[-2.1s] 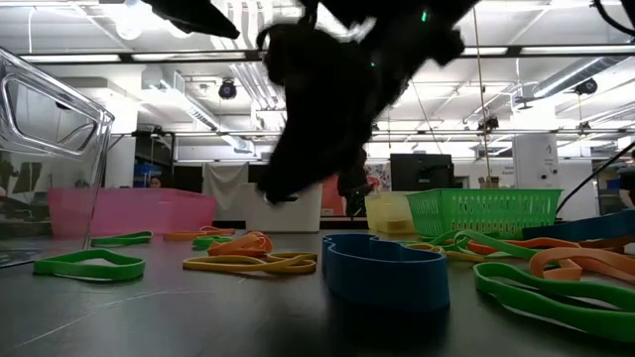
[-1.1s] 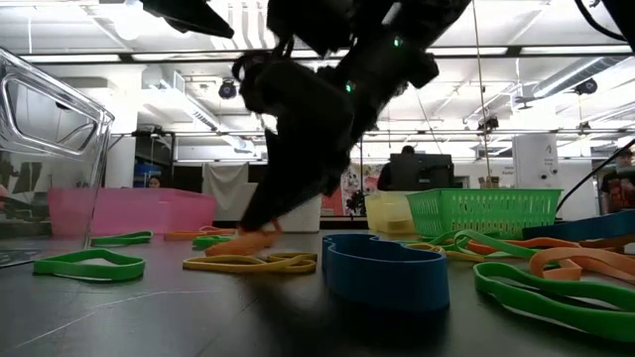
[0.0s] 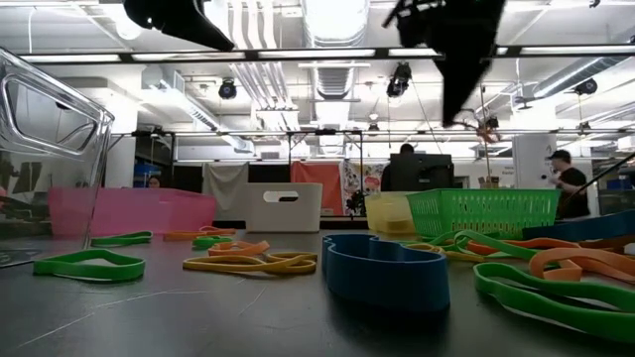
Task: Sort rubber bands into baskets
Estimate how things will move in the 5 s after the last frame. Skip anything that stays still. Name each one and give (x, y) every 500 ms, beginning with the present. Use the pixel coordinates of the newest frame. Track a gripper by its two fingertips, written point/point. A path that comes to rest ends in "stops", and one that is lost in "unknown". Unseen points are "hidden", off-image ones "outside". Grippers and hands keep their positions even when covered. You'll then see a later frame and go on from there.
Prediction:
orange rubber band: (478, 129) (481, 162) (478, 180) hidden hidden hidden hidden hidden hidden hidden hidden
green rubber band: (442, 242) (442, 242) (442, 242) (442, 242) (442, 242) (442, 242) (436, 241) (408, 225) (377, 207) (370, 223) (364, 238)
yellow rubber band: (443, 252) (443, 252) (443, 252) (443, 252) (443, 252) (441, 251) (429, 245) (398, 231) (369, 222) (365, 232) (360, 241)
left gripper: (230, 50)/(233, 46) (234, 62)/(237, 59) (240, 71)/(244, 65) (239, 75)/(243, 68) (237, 78)/(241, 71) (236, 81)/(240, 74) stops
right gripper: (443, 126)/(449, 126) (459, 153)/(464, 153) (463, 162)/(469, 162) (439, 180)/(448, 179) (414, 198)/(426, 196) (394, 220)/(410, 219) (394, 241)/(410, 241) (375, 219)/(383, 219) (346, 199)/(353, 200) (351, 218)/(358, 220) (355, 237)/(362, 239)

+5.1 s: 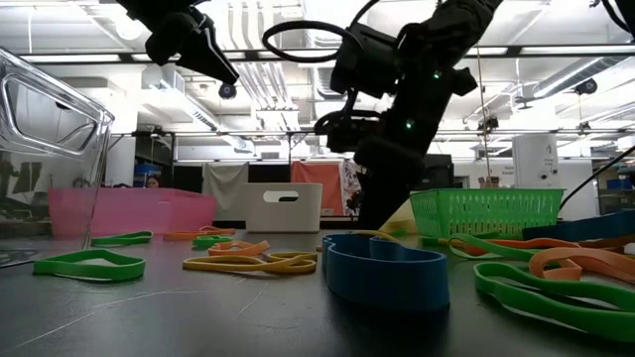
green rubber band: (363, 241) (348, 210) (303, 142) (296, 146) (286, 179) (288, 198) hidden hidden hidden hidden hidden
left gripper: (234, 84)/(238, 76) (234, 84)/(238, 76) (232, 95)/(236, 88) (238, 99)/(242, 95) (243, 96)/(246, 92) (238, 124)/(241, 120) (226, 166)/(231, 162) (216, 195)/(226, 192) (221, 211)/(230, 209) (219, 227)/(226, 225) (219, 233)/(225, 231)
right gripper: (356, 241)/(363, 243) (330, 203)/(334, 205) (296, 131)/(300, 134) (288, 132)/(292, 135) (278, 155)/(288, 159) (287, 134)/(299, 139) (305, 94)/(315, 103) (325, 72)/(333, 84) (335, 71)/(343, 83) stops

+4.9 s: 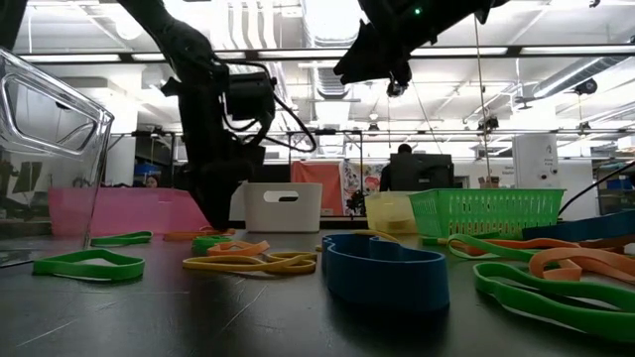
orange rubber band: (215, 231) (218, 232) (218, 231) (218, 231) (218, 231) (218, 231) (217, 230) (265, 123) (279, 121) (284, 127) (349, 146)
left gripper: (218, 232)/(225, 230) (221, 237)/(225, 236) (228, 189)/(233, 187) (232, 205)/(238, 203) (228, 227)/(235, 225) (219, 235)/(224, 234) (213, 231)/(218, 230) (270, 120)/(275, 117) (284, 114)/(288, 110) (285, 115)/(289, 110) (284, 124)/(287, 111)
right gripper: (333, 71)/(342, 83) (333, 71)/(342, 83) (334, 72)/(342, 83) (336, 78)/(344, 90) (337, 80)/(345, 92) (337, 81)/(345, 92) (338, 82)/(346, 93) (333, 89)/(338, 99) (302, 107)/(311, 114) (283, 130)/(288, 135) (345, 135)/(349, 137)

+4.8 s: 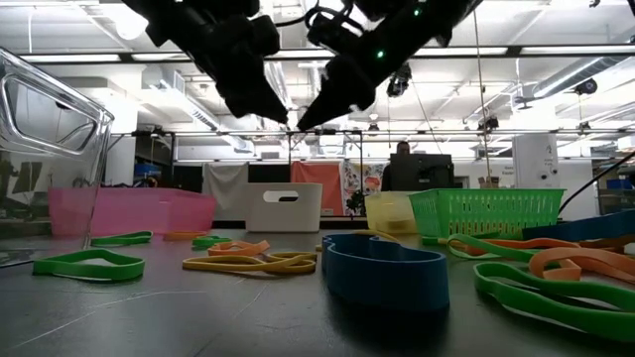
orange rubber band: (301, 141) (423, 153) (442, 182) hidden hidden hidden hidden hidden hidden hidden hidden
wide blue rubber band: (385, 272) (385, 272) (385, 272) (385, 272) (385, 272) (385, 272) (385, 264) (292, 175) (179, 68) (61, 28) (14, 104)
left gripper: (284, 124)/(288, 113) (285, 123)/(287, 109) (293, 96)/(298, 89) (297, 45)/(304, 37) (323, 84)/(334, 78) (310, 200)/(357, 189) (315, 280)/(337, 274) (275, 145)/(285, 141) outside outside (0, 87)/(6, 83)
right gripper: (298, 126)/(302, 130) (415, 148)/(420, 148) (439, 158)/(447, 159) (436, 110)/(443, 114) (450, 89)/(456, 93) (458, 61)/(465, 66) (462, 52)/(469, 58) (458, 60)/(464, 67) (454, 63)/(455, 83) (441, 78)/(441, 104) (423, 85)/(427, 110)

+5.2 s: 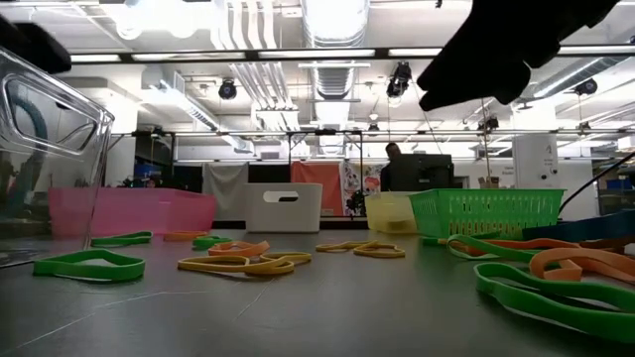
yellow rubber band: (360, 249) (360, 249) (360, 249) (360, 249) (360, 249) (350, 239) (371, 241) (323, 246) stops
wide blue rubber band: (16, 154) (24, 187) (32, 220) stops
left gripper: (0, 87)/(6, 83) (75, 56)/(79, 52) (150, 24)/(153, 20) (170, 37)/(174, 32) (176, 27)/(180, 22) (179, 27)/(182, 22) (182, 15)/(185, 9) (187, 10)/(208, 0) (194, 16)/(206, 2) (196, 19)/(199, 10) (198, 20)/(201, 11)
right gripper: (418, 82)/(423, 108) (380, 79)/(384, 98) (342, 76)/(345, 87) (351, 155)/(357, 159) (346, 228)/(363, 232) (336, 245)/(350, 248) (313, 206)/(319, 209) (266, 126)/(269, 133) (287, 198)/(292, 203) (291, 243)/(299, 249) (285, 241)/(291, 246)

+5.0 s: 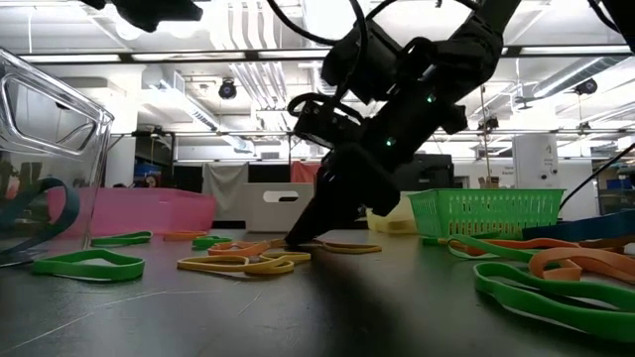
yellow rubber band: (323, 246) (287, 185) (255, 135) (239, 125) (223, 115) (181, 156) hidden hidden hidden hidden hidden
left gripper: (198, 20)/(201, 11) (214, 56)/(217, 48) (226, 84)/(230, 78) (227, 84)/(231, 78) (227, 83)/(231, 77) (179, 125)/(184, 122) (182, 121)/(187, 119) (202, 105)/(206, 101) (218, 88)/(223, 84) (220, 75)/(230, 70) (217, 79)/(229, 73)
right gripper: (285, 241)/(291, 246) (256, 158)/(261, 164) (233, 89)/(238, 97) (233, 80)/(241, 90) (233, 70)/(244, 84) (269, 75)/(285, 88) (316, 94)/(333, 108) (364, 115)/(380, 132) (425, 140)/(442, 152) (519, 182)/(542, 173) (522, 238)/(548, 244)

